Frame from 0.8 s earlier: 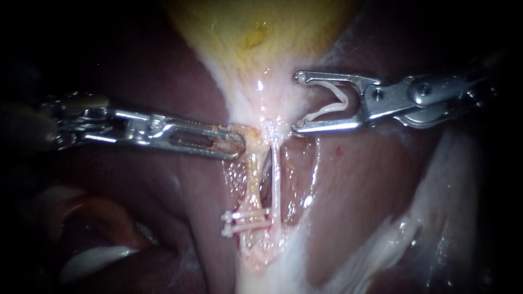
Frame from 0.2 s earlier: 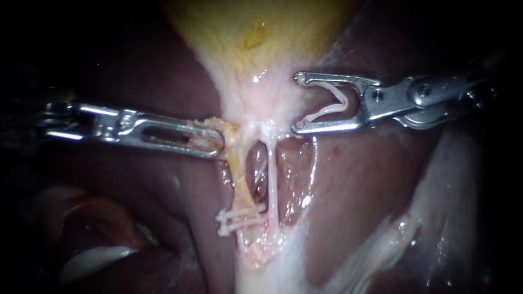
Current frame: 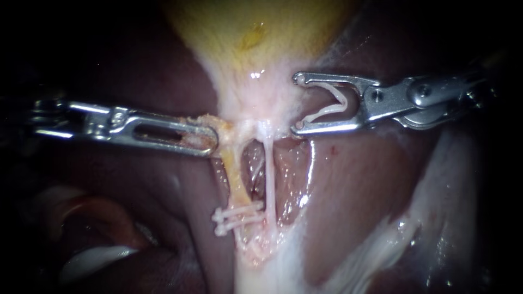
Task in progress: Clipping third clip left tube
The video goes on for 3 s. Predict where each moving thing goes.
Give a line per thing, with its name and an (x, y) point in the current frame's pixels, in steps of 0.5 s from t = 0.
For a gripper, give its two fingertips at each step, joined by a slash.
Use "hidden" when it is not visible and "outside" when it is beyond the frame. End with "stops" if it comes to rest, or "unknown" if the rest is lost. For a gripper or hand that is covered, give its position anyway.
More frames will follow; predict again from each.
white surgical clip: (323, 103) (322, 103) (299, 144) (271, 173) (252, 187) (243, 185) (236, 178)
right gripper: (295, 78)/(293, 130) (294, 78)/(292, 131) (272, 120)/(269, 170) (248, 151)/(242, 198) (236, 165)/(226, 213) (224, 165)/(216, 209) (211, 162)/(206, 201)

